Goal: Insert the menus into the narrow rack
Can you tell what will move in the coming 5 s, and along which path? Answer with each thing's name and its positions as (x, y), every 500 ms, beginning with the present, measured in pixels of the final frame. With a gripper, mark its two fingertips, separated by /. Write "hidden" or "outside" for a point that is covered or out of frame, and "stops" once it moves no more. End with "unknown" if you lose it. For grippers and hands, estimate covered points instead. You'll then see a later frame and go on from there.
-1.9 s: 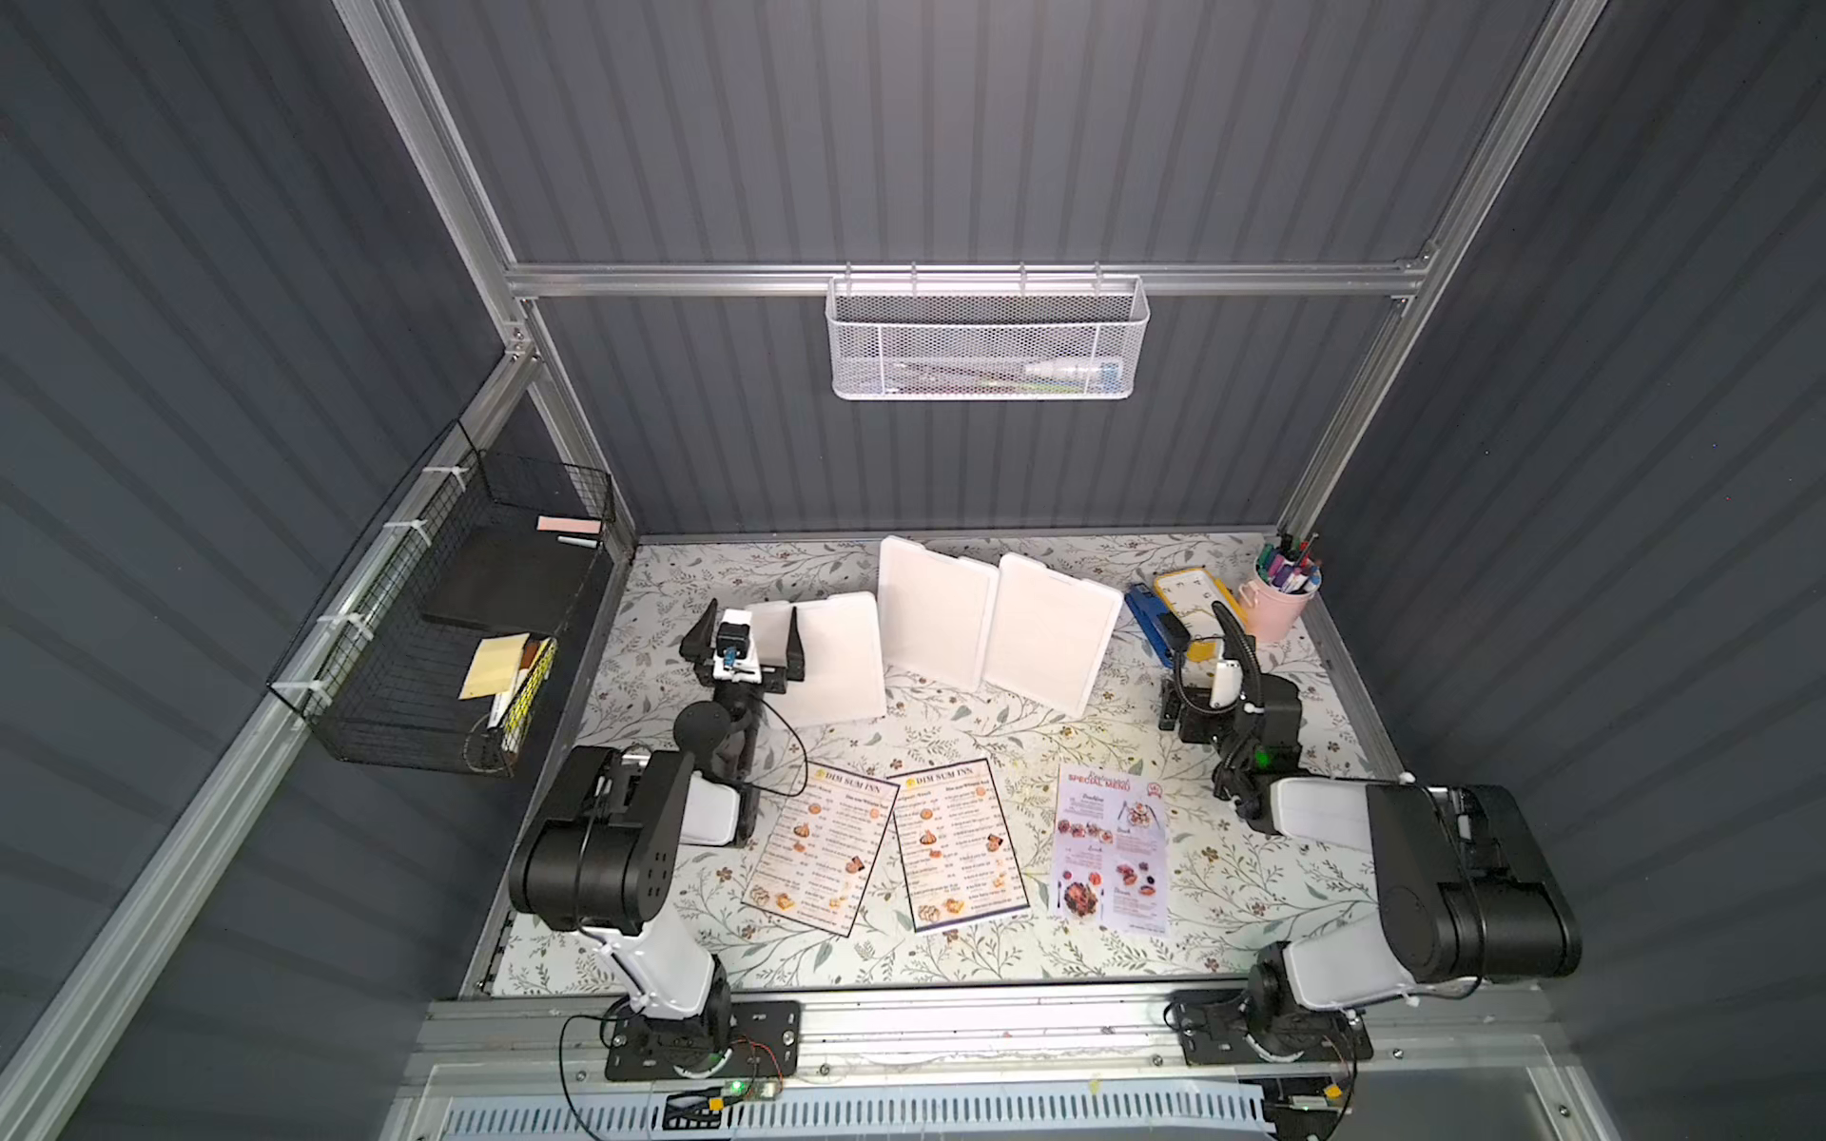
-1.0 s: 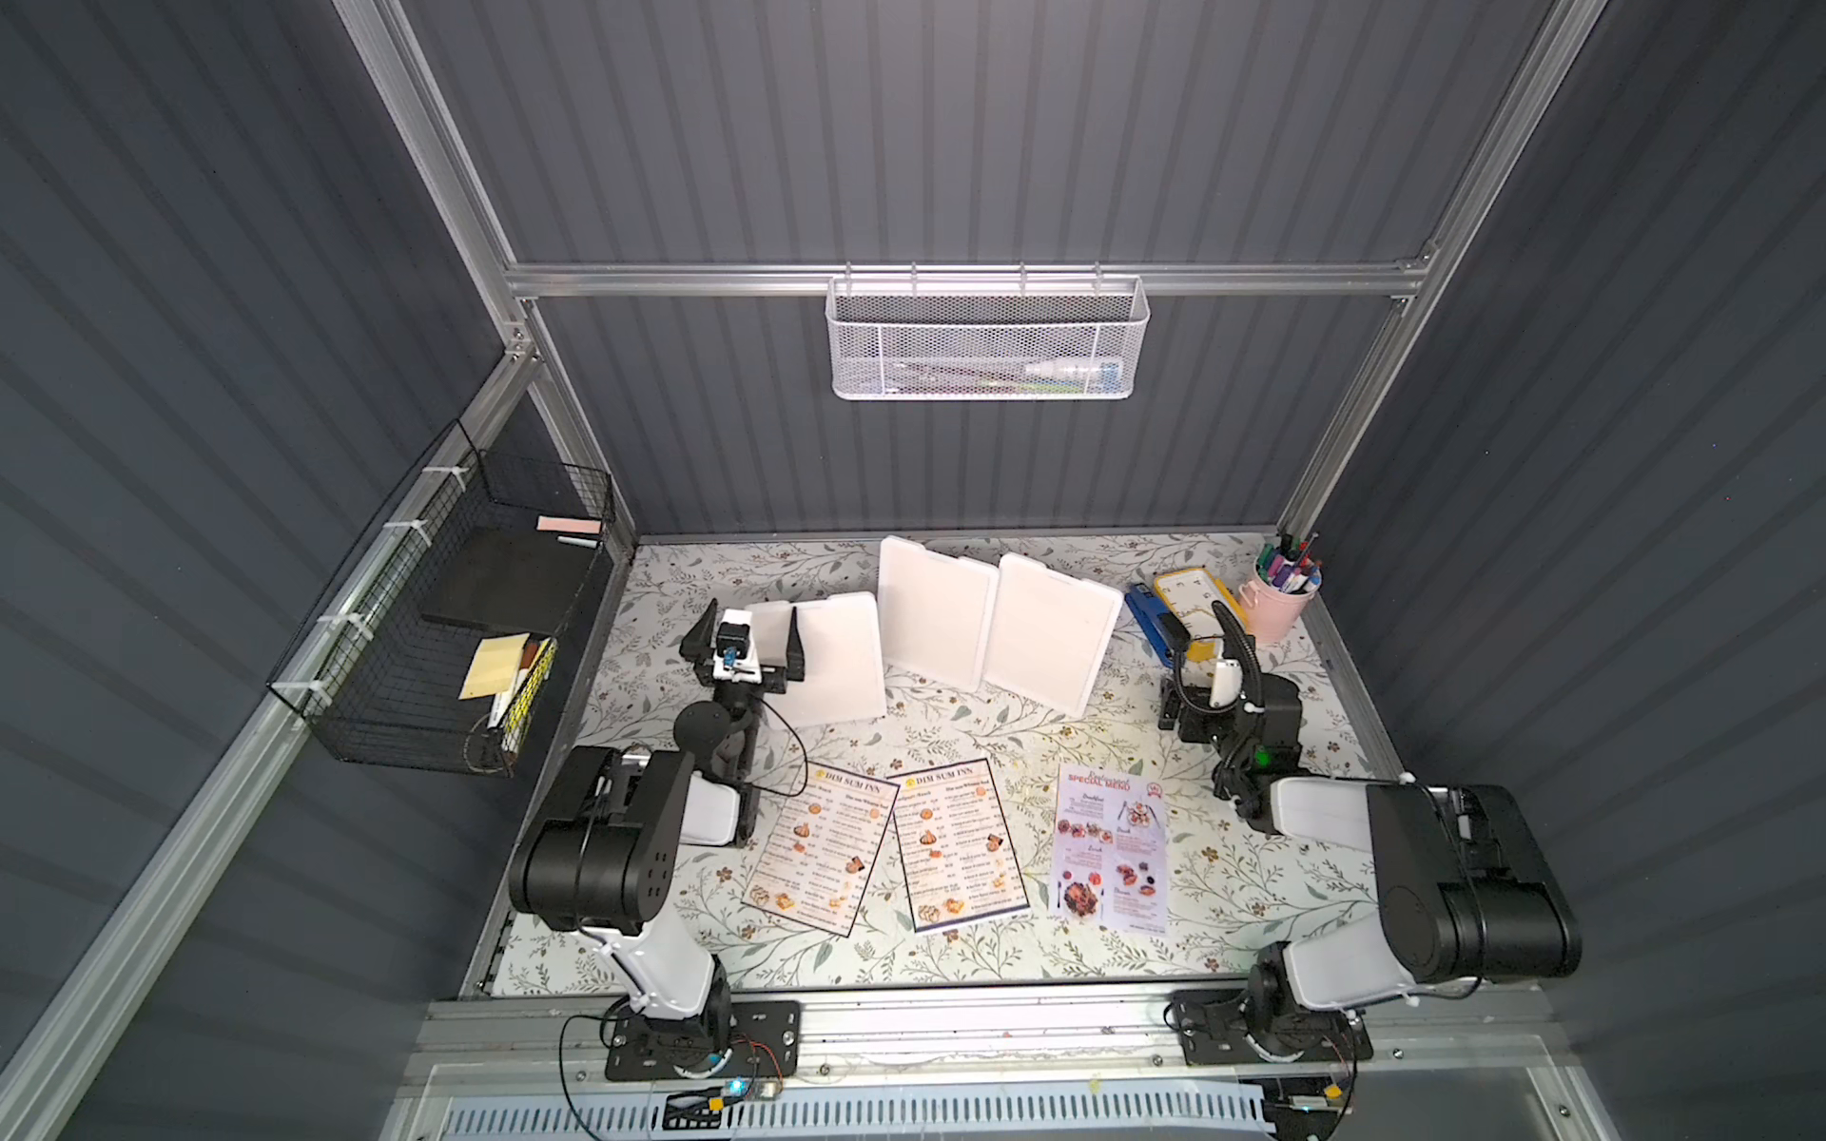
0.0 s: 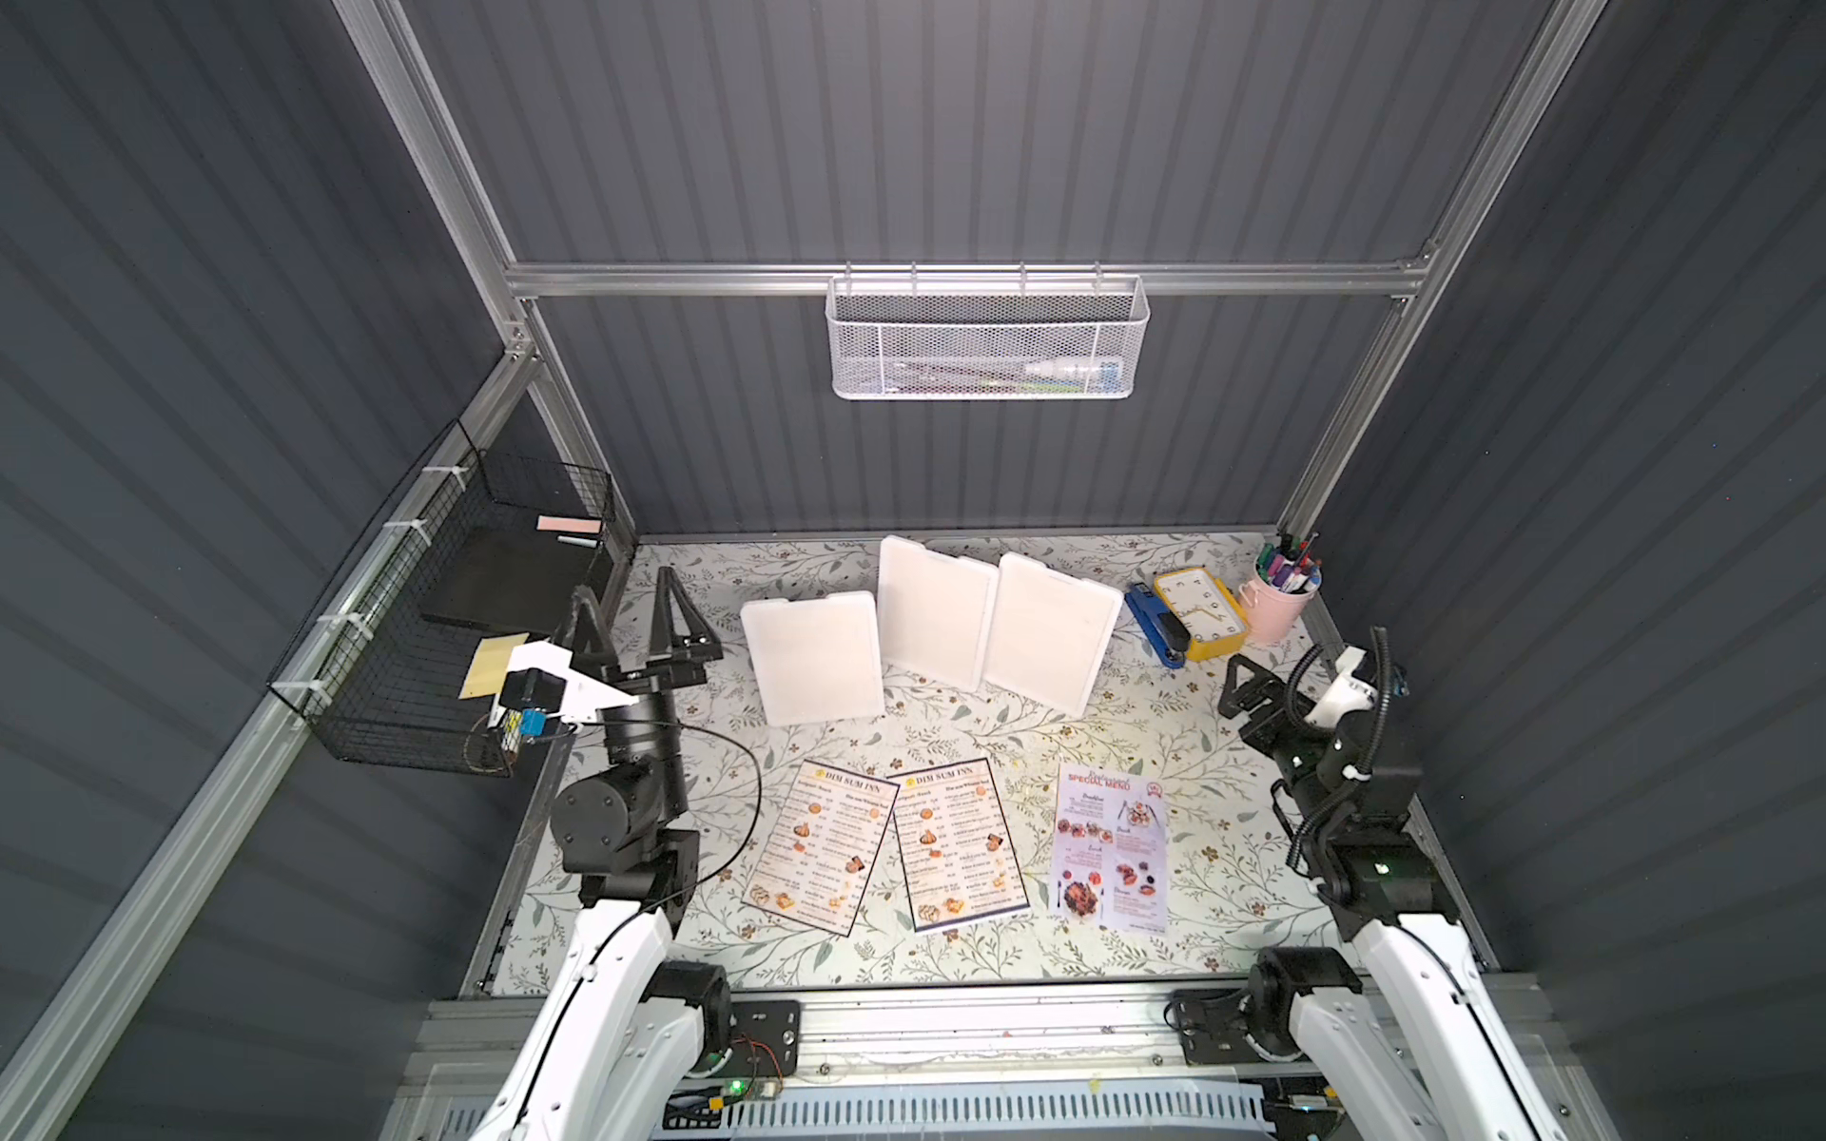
blue-bordered dim sum menu: (959, 841) (959, 841) (959, 841) (959, 841) (959, 841) (959, 841) (959, 841) (960, 840) (974, 828) (1008, 822) (1016, 822)
white narrow rack: (1050, 633) (1050, 633) (1050, 633) (1050, 633) (1039, 639) (1028, 656) (1011, 682) (1005, 693) (1016, 687) (1025, 675) (1027, 673)
robot's left gripper: (592, 589)/(676, 576) (691, 581)/(775, 609) (758, 620)/(831, 693) (788, 627)/(850, 698) (829, 610)/(877, 664) (834, 597)/(886, 625) (827, 596)/(892, 612) (837, 600)/(901, 618) (850, 604)/(913, 623) (861, 608)/(924, 629) (881, 613)/(943, 636)
robot's right gripper: (1236, 658)/(1293, 695) (1166, 663)/(1217, 685) (1071, 681)/(1125, 686) (1064, 666)/(1116, 669) (1052, 649)/(1075, 646) (1055, 681)/(1067, 676) (1052, 711)/(1058, 707) (1046, 721)/(1068, 710) (1065, 699)/(1096, 693) (1077, 675)/(1124, 677) (1101, 662)/(1160, 675)

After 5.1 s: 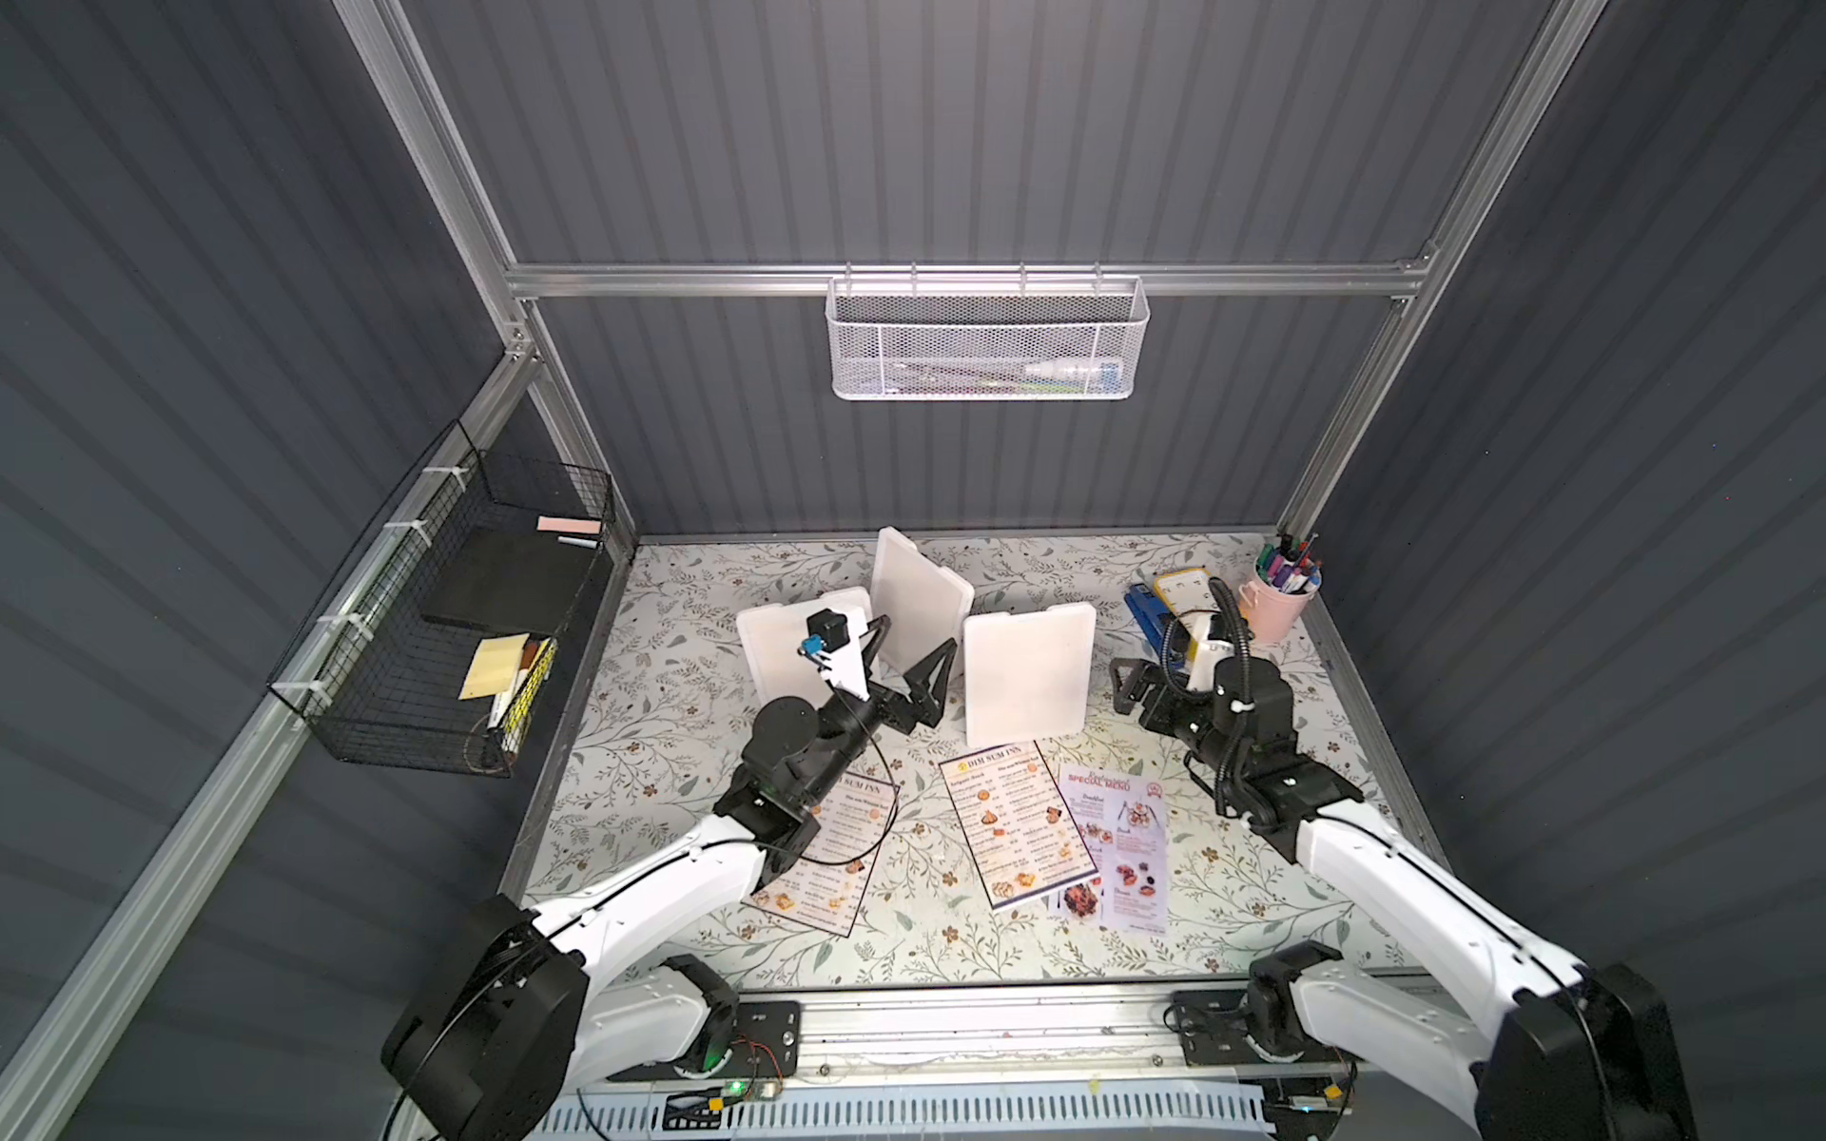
blue-bordered dim sum menu: (1016, 822) (1016, 822) (1016, 822) (1011, 821) (987, 820) (973, 819) stops
robot's left gripper: (892, 618)/(954, 643) (951, 681)/(1010, 696) (965, 733)/(1021, 743) (952, 764)/(1009, 770) (946, 784)/(1000, 789) (929, 775)/(986, 777) (923, 783)/(981, 783) (929, 779)/(986, 779) (939, 773)/(996, 774) (932, 765)/(984, 765) (929, 767)/(978, 768)
robot's right gripper: (1114, 663)/(1172, 680) (1066, 768)/(1120, 778) (1035, 808)/(1087, 808) (1018, 790)/(1055, 790) (1011, 801)/(1034, 799) (1002, 798)/(1038, 796) (996, 803)/(1041, 802) (1037, 789)/(1086, 795) (1001, 796)/(1050, 796) (983, 777)/(1024, 779) (974, 762)/(1002, 766)

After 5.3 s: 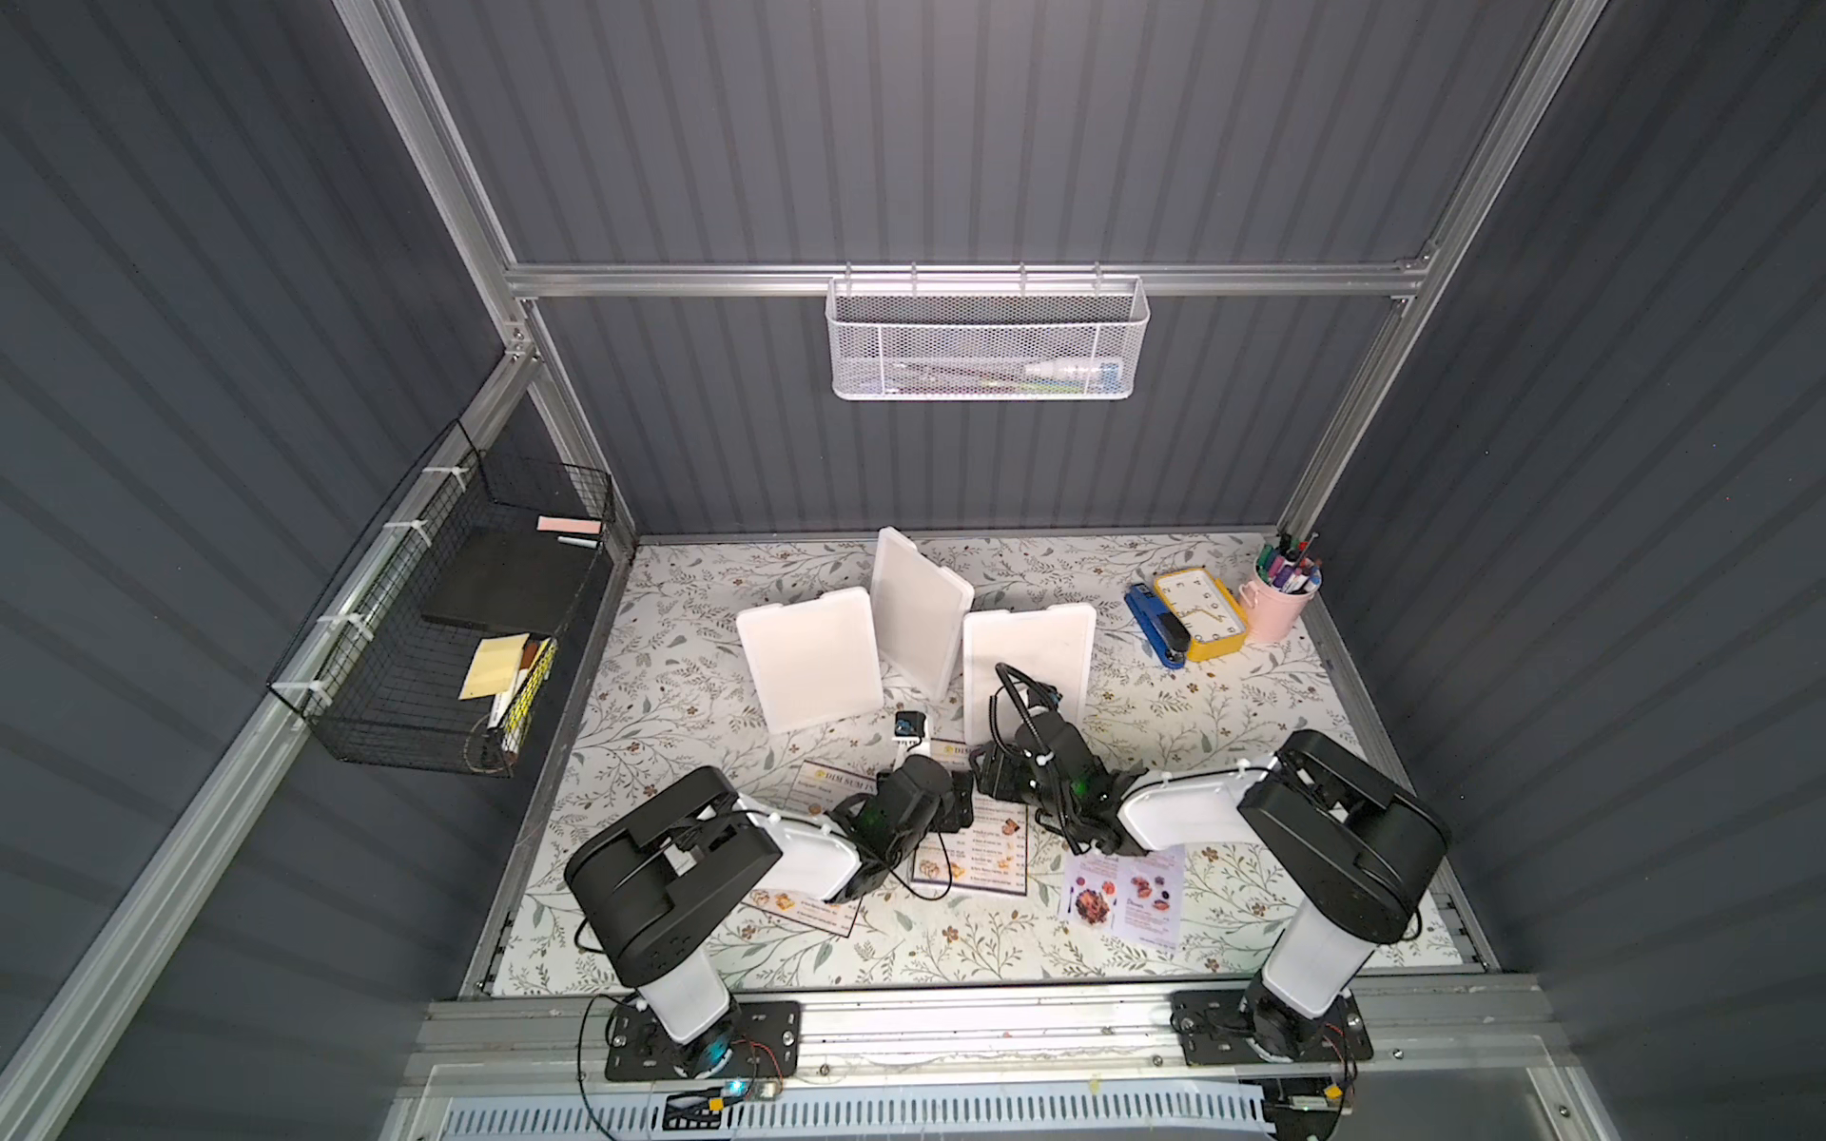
blue-bordered dim sum menu: (973, 816) (989, 824) (998, 821) (996, 822) (990, 833) (1016, 810) (1041, 770) (1021, 773) (1026, 773) (1032, 752) (1028, 686)
robot's left gripper: (928, 772)/(975, 773) (950, 776)/(996, 780) (948, 783)/(993, 786) (949, 778)/(994, 779) (944, 784)/(994, 784) (931, 711)/(990, 720) (952, 721)/(1005, 760) (981, 742)/(1019, 782) (995, 755)/(1009, 772) (1000, 757)/(1001, 757) (1014, 701)/(1014, 701)
robot's right gripper: (968, 760)/(1002, 765) (1003, 805)/(1051, 808) (996, 795)/(1039, 797) (994, 788)/(1028, 790) (994, 803)/(1006, 803) (1011, 778)/(1018, 778) (1053, 736)/(1065, 733) (1035, 738)/(1044, 732) (1029, 740)/(1038, 733) (1024, 743)/(1064, 718) (1053, 719)/(1096, 693)

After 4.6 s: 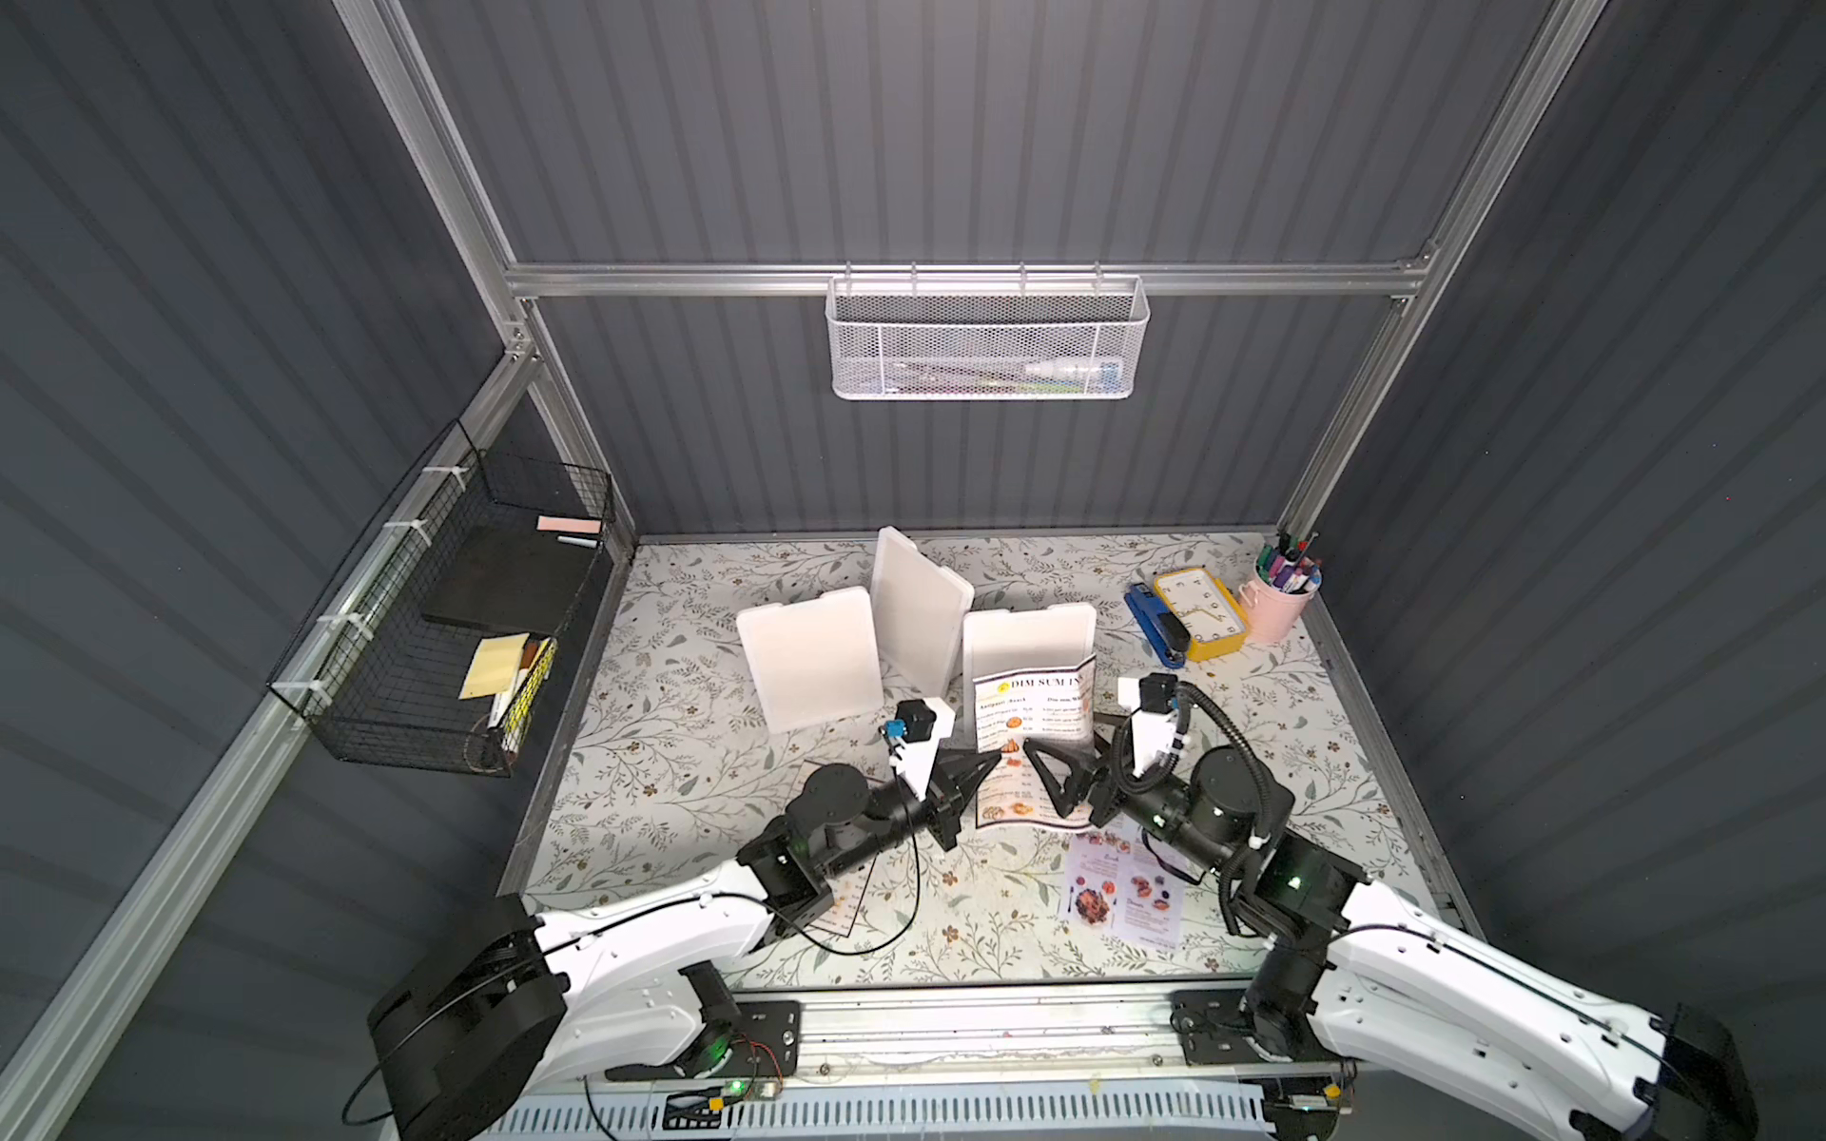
blue-bordered dim sum menu: (1033, 747) (1027, 676) (1047, 687) (1061, 691) (1073, 688) (1073, 658) (1035, 600) (1036, 567) (1033, 557) (1030, 538) (1041, 520)
robot's left gripper: (1000, 752)/(1000, 752) (1016, 698)/(1016, 698) (1033, 709)/(1033, 709) (1027, 714)/(1027, 715) (1021, 708)/(1021, 708) (1048, 665)/(1048, 666) (1023, 601)/(1023, 601) (1005, 572)/(1005, 572) (987, 555)/(989, 557) (976, 542)/(1005, 565) (988, 557)/(1010, 579)
robot's right gripper: (1028, 740)/(1074, 713) (1053, 718)/(1093, 691) (1060, 682)/(1088, 655) (1065, 704)/(1071, 657) (1080, 695)/(1082, 679) (1070, 639)/(1071, 638) (1045, 591)/(1046, 590) (1050, 564)/(1051, 563) (1047, 556)/(1048, 555) (1042, 539)/(1042, 537) (1049, 524)/(1050, 523)

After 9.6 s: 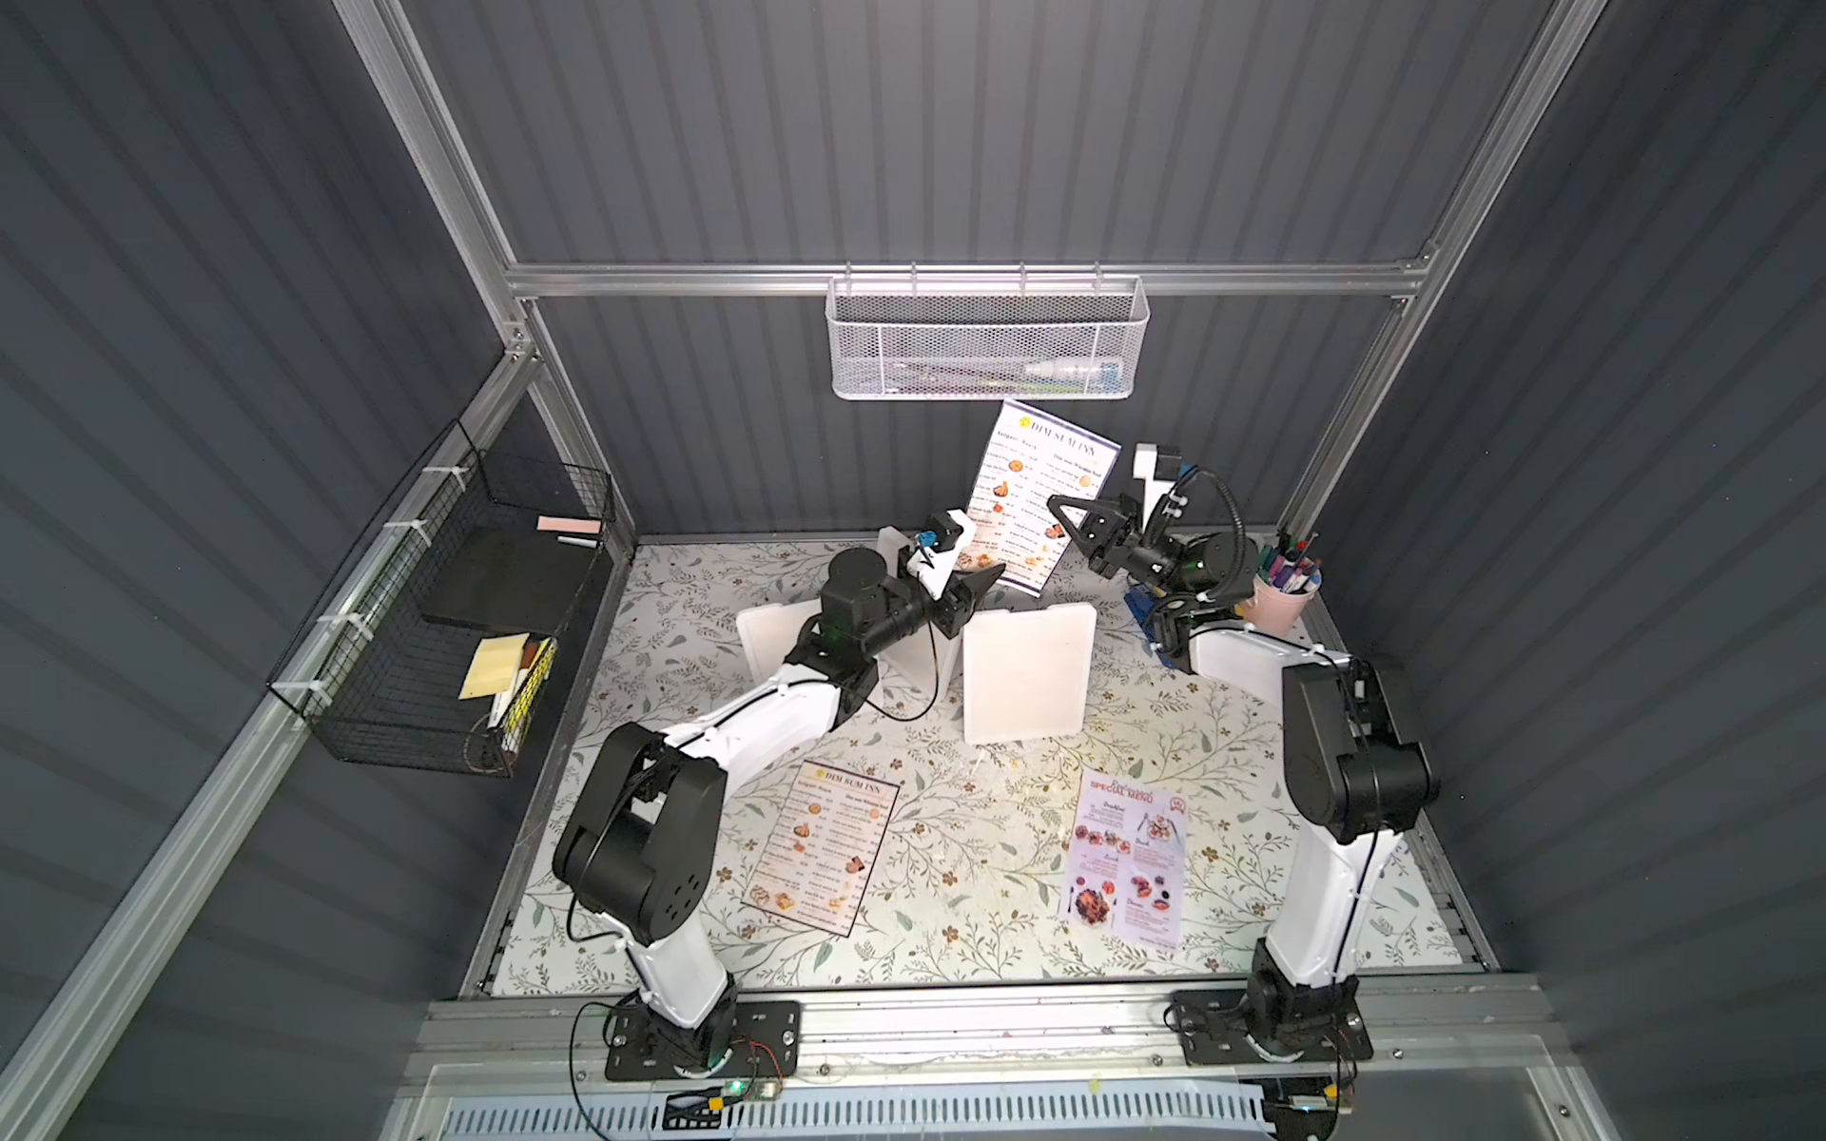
blue-bordered dim sum menu: (1033, 496) (1035, 504) (1038, 512) (1038, 514) (1038, 520) (1038, 526) (1038, 536) (1048, 548) (1052, 549) (1050, 557) (1049, 565)
robot's right gripper: (1048, 501)/(1048, 500) (1045, 515)/(1045, 514) (1049, 516)/(1049, 516) (1049, 521)/(1049, 521) (1052, 525)/(1052, 524) (1051, 531)/(1051, 530) (1052, 540)/(1052, 539) (1061, 547)/(1061, 546) (1072, 547)/(1072, 546) (1068, 552)/(1068, 551) (1062, 559)/(1061, 557)

